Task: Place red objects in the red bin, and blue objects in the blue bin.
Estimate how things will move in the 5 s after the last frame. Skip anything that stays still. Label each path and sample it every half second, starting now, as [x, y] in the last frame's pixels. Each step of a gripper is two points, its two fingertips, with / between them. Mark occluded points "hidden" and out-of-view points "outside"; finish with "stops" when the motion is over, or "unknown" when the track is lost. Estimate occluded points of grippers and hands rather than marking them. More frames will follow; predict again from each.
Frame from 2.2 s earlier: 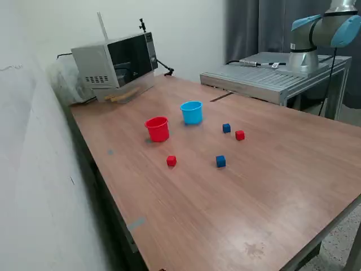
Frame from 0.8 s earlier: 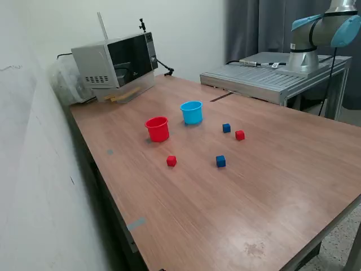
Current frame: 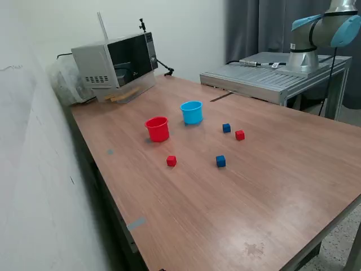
gripper: outside outside outside outside outside [245, 15]/[275, 13] [239, 80]/[270, 81] [232, 108]/[264, 106] [224, 130]/[254, 125] [215, 149]/[244, 143] [206, 152]/[233, 147]

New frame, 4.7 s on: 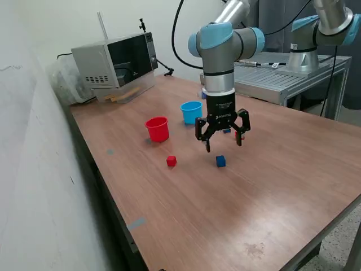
blue cube: [221, 161] [221, 161] [221, 161] [223, 161] [222, 161] [207, 145] [182, 119] [172, 97] [180, 89] [190, 89] [192, 91]
gripper: [210, 151]/[239, 145] [207, 154]/[233, 149] [213, 159]/[239, 152] [227, 162]/[227, 162] [223, 162]/[223, 162] [211, 150]/[211, 150] [179, 117]/[179, 117] [171, 96]/[171, 96] [180, 90]/[180, 90] [193, 91]/[193, 91] [193, 92]/[193, 92]

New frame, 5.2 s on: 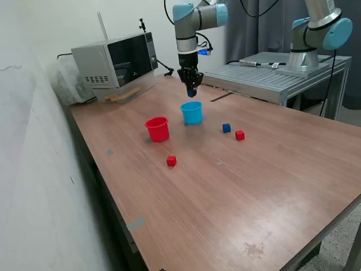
gripper: [192, 94]/[192, 94] [185, 92]/[193, 95] [185, 91]/[199, 96] [207, 98]/[228, 100] [220, 99]/[244, 96] [238, 105]/[261, 99] [241, 126]/[263, 117] [233, 137]/[254, 128] [222, 136]/[243, 128] [222, 136]/[243, 128] [231, 136]/[239, 133]

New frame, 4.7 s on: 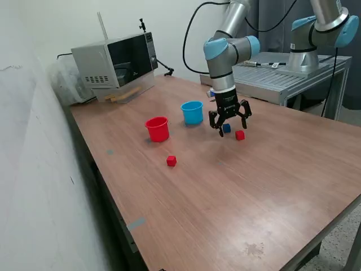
red cube: [240, 135] [238, 137] [237, 138] [237, 138] [237, 138] [237, 138] [237, 138] [237, 138] [237, 138] [235, 137] [228, 134]
gripper: [223, 136]/[244, 128] [235, 135]/[235, 135] [233, 135]/[233, 135] [231, 132]/[231, 132] [224, 131]/[246, 125] [235, 134]/[257, 126] [233, 135]/[256, 127] [230, 137]/[253, 130] [239, 137]/[239, 137] [235, 137]/[235, 137] [228, 133]/[228, 133]

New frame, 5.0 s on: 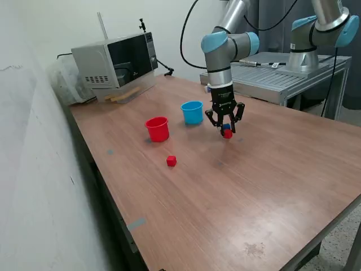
red cube: [228, 134] [201, 120] [173, 106] [161, 106] [153, 110] [151, 114] hidden hidden hidden hidden hidden
gripper: [228, 133]/[228, 133] [200, 119]/[200, 119] [171, 104]/[171, 104] [159, 103]/[159, 103] [152, 109]/[152, 109] [149, 114]/[149, 114] [142, 109]/[158, 115] [151, 114]/[170, 120] [170, 126]/[196, 127] [166, 135]/[194, 135] [163, 154]/[190, 154]

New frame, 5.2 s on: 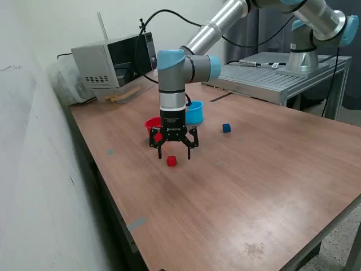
red cube: [171, 161] [171, 161] [171, 161] [171, 161] [171, 161] [171, 161] [171, 161] [168, 155] [159, 136] [153, 122] [151, 118]
gripper: [162, 158]/[188, 158] [154, 156]/[179, 158] [154, 153]/[177, 157] [155, 154]/[179, 157] [157, 155]/[181, 158] [160, 157]/[184, 159] [173, 162]/[173, 162] [170, 158]/[170, 158] [160, 135]/[160, 135] [154, 121]/[154, 121] [152, 118]/[152, 118]

